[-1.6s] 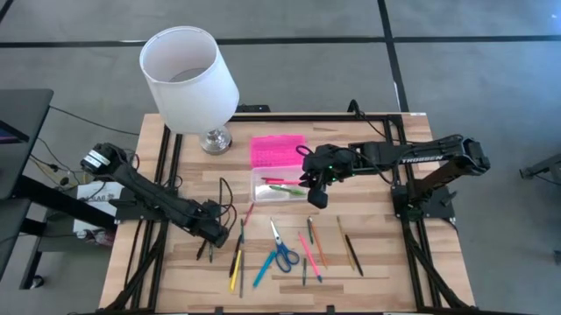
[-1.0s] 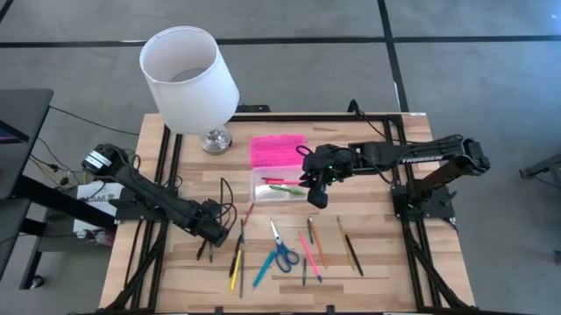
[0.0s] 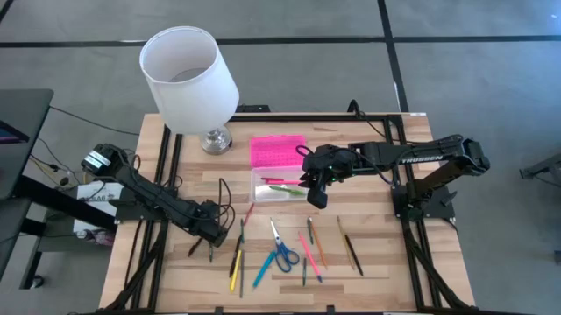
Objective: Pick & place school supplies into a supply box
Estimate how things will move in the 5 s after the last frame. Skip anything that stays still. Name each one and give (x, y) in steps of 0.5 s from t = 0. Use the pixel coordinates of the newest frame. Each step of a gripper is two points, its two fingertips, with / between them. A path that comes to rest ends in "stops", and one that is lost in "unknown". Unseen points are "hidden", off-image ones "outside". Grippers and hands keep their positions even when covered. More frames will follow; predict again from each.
black pen: (200, 241) (199, 240) (199, 240) (198, 240) (197, 239) (195, 238) (195, 238) (195, 238) (196, 237) (204, 230) (231, 205)
robot's left gripper: (207, 230)/(208, 230) (209, 226)/(212, 228) (207, 228)/(211, 231) (200, 236)/(204, 239) (194, 241)/(197, 244) (198, 240)/(199, 241) (201, 237)/(202, 238) (205, 234)/(206, 234) (206, 233)/(206, 234) (214, 228)/(214, 228) (234, 204)/(235, 204)

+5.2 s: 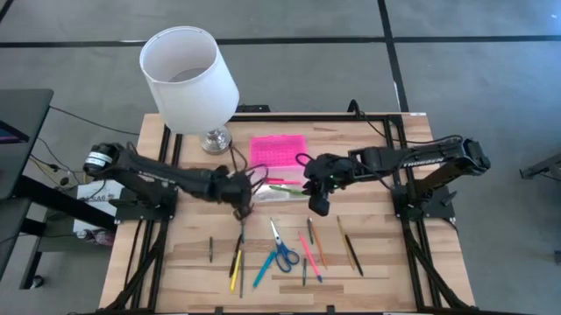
black pen: (245, 192) (266, 179) (274, 180) stops
robot's left gripper: (244, 192)/(245, 192) (263, 180)/(263, 180) (271, 182)/(271, 183) (270, 177)/(271, 183) (277, 181)/(278, 188) stops
robot's right gripper: (303, 194)/(304, 189) (310, 197)/(312, 193) (313, 198)/(315, 194) (313, 198)/(315, 193) (335, 206)/(338, 202) (350, 235)/(354, 232) (353, 254)/(357, 252) (352, 259)/(357, 257) (353, 254)/(357, 252) stops

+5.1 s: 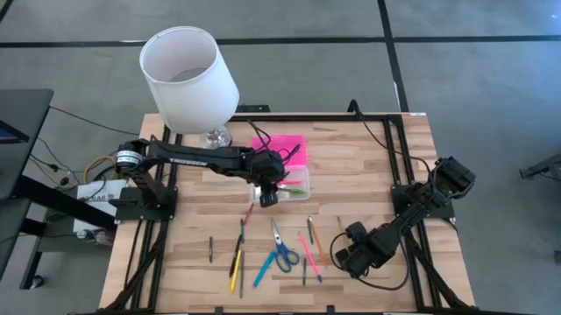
slim black pen: (354, 255) (356, 254) (356, 254) (353, 246) (350, 237) (336, 217) (310, 194) (297, 185) (286, 181) (285, 184) (285, 187)
robot's left gripper: (277, 181)/(279, 188) (258, 162)/(261, 169) (243, 166)/(246, 174) (233, 168)/(236, 176) (232, 169)/(235, 177) (232, 178)/(236, 185) (229, 195)/(233, 202) (224, 201)/(229, 208) (221, 205)/(226, 212) (218, 201)/(223, 208) (216, 205)/(222, 211)
robot's right gripper: (359, 253)/(363, 251) (362, 252)/(363, 251) (361, 251)/(362, 251) (356, 248)/(357, 248) (352, 237)/(352, 237) (332, 214)/(333, 214) (305, 191)/(305, 191) (289, 187)/(289, 187) (281, 181)/(281, 181) (282, 182)/(282, 180) (284, 181)/(285, 175)

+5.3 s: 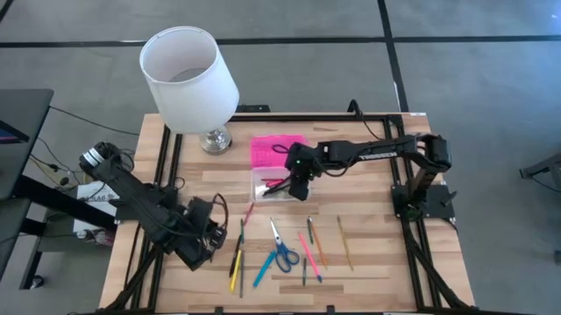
robot's left gripper: (211, 220)/(217, 223) (203, 240)/(210, 242) (205, 244)/(212, 246) (206, 247)/(214, 248) (210, 247)/(216, 249) (213, 246)/(216, 248) (213, 247)/(214, 248) (215, 245)/(215, 247) (217, 241)/(217, 242) (226, 228)/(226, 228) (249, 201)/(249, 202)
robot's right gripper: (291, 182)/(293, 177) (294, 180)/(295, 174) (294, 180)/(295, 174) (294, 180)/(296, 174) (296, 181)/(297, 175) (297, 185)/(298, 179) (297, 190)/(298, 184) (297, 193)/(298, 187) (297, 197)/(298, 191) (298, 200)/(299, 194) (299, 208)/(299, 202)

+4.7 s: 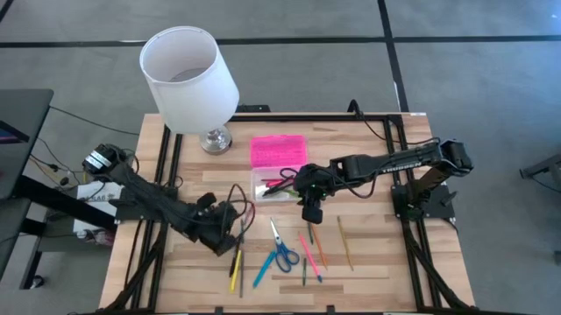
robot's left gripper: (232, 217)/(232, 218) (260, 188)/(260, 188) (266, 167)/(266, 168) (268, 175)/(268, 176) (267, 171)/(269, 178) (267, 172)/(269, 178) (261, 176)/(263, 183) (260, 180)/(262, 188) stops
robot's right gripper: (298, 204)/(299, 198) (299, 209)/(300, 203) (299, 211)/(301, 205) (302, 208)/(304, 202) (310, 205)/(313, 200) (330, 215)/(336, 211) (338, 232)/(344, 229) (343, 239)/(350, 236) (342, 241)/(349, 238) stops

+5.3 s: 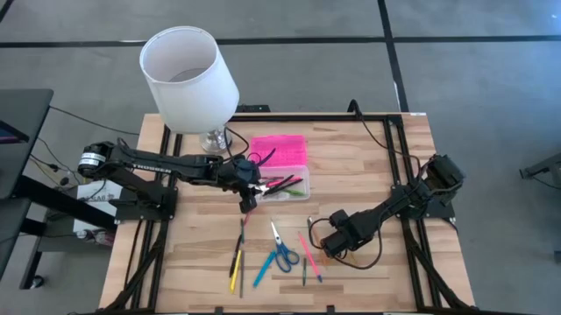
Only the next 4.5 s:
yellow pencil: (345, 242) hidden hidden hidden hidden (292, 183) (283, 171) (284, 174) (284, 177) (285, 180)
robot's left gripper: (260, 183)/(262, 191) (260, 182)/(262, 189) (260, 182)/(262, 189) (260, 182)/(262, 189) (245, 190)/(248, 196) (238, 203)/(242, 210) (232, 210)/(236, 216) stops
robot's right gripper: (346, 242)/(346, 241) (345, 238)/(345, 238) (344, 238)/(344, 238) (344, 233)/(344, 233) (326, 216)/(326, 216) (297, 188)/(297, 188) (281, 171)/(281, 171) (283, 175)/(283, 175) (282, 182)/(282, 182) (281, 184)/(283, 178)

